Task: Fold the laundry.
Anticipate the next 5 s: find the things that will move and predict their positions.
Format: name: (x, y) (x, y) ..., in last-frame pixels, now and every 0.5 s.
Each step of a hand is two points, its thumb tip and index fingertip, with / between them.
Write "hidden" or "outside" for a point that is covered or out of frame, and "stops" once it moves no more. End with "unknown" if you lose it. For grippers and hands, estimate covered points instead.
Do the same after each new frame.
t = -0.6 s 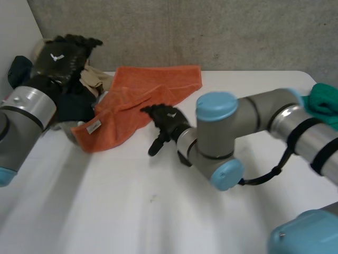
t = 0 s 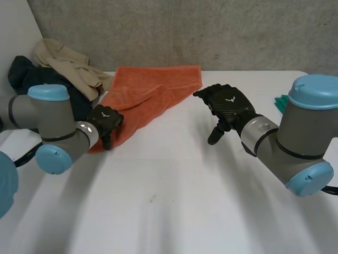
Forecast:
orange towel: (137, 102) (137, 102) (137, 102) (137, 102) (143, 88) (130, 74) (156, 76) (170, 121) (178, 144) stops
left black-gloved robot hand: (107, 148)/(121, 120) (107, 138)/(121, 109) (106, 128)/(121, 99) (104, 138)/(118, 113) (98, 89)/(110, 71) outside outside (105, 72)/(110, 59) (108, 126)/(116, 86) (92, 127)/(105, 88) (104, 145)/(116, 110)
right black-gloved robot hand: (211, 142)/(194, 95) (215, 144)/(198, 97) (218, 146)/(202, 100) (221, 148)/(203, 103) (228, 137)/(213, 93) (194, 148)/(196, 110) (240, 75)/(235, 55) (235, 69)/(224, 52) (241, 84)/(233, 39) (254, 151)/(235, 120) (231, 167)/(217, 141)

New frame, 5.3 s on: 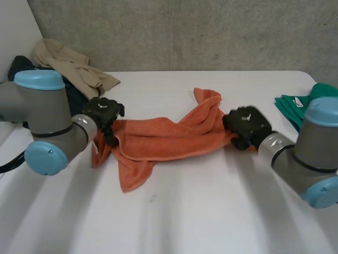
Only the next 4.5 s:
orange towel: (172, 139) (187, 124) (177, 103) (184, 106) (189, 113) (191, 115) (190, 114) (196, 150) (194, 73) (193, 26)
left black-gloved robot hand: (115, 144)/(122, 115) (104, 110)/(109, 99) (103, 71)/(108, 61) (104, 97)/(109, 86) (99, 110)/(104, 99) (98, 103)/(104, 93) (98, 106)/(104, 96) (81, 194)/(98, 183) outside outside
right black-gloved robot hand: (234, 142)/(227, 129) (270, 91)/(261, 76) (259, 52)/(251, 34) (247, 103)/(237, 88) (248, 144)/(231, 111) (270, 158)/(258, 134) (269, 142)/(264, 135) (323, 180)/(306, 170) outside outside

